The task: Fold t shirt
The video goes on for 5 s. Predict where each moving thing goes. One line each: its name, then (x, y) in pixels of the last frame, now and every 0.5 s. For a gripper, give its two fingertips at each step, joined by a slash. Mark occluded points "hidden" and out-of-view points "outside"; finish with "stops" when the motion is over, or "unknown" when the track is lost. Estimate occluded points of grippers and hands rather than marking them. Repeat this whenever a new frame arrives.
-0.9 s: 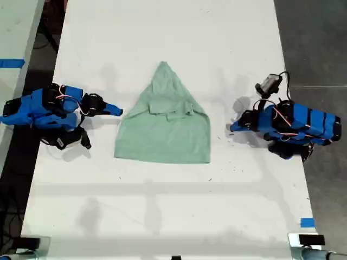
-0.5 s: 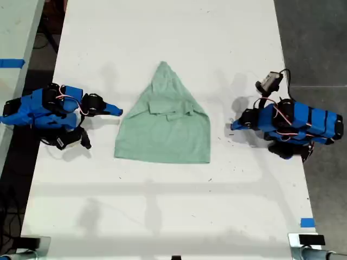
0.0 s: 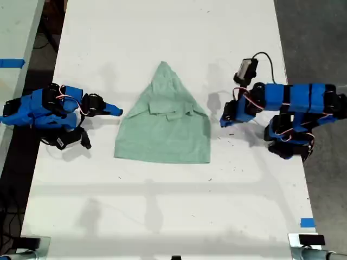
light green t-shirt: (164, 124) (175, 128) (177, 129) (173, 128) stops
robot's right gripper: (223, 121)/(224, 121) (216, 133)/(220, 134) (213, 128)/(213, 128) (181, 134)/(184, 134) (197, 123)/(208, 123) (225, 126)/(226, 126) (228, 124)/(229, 125) stops

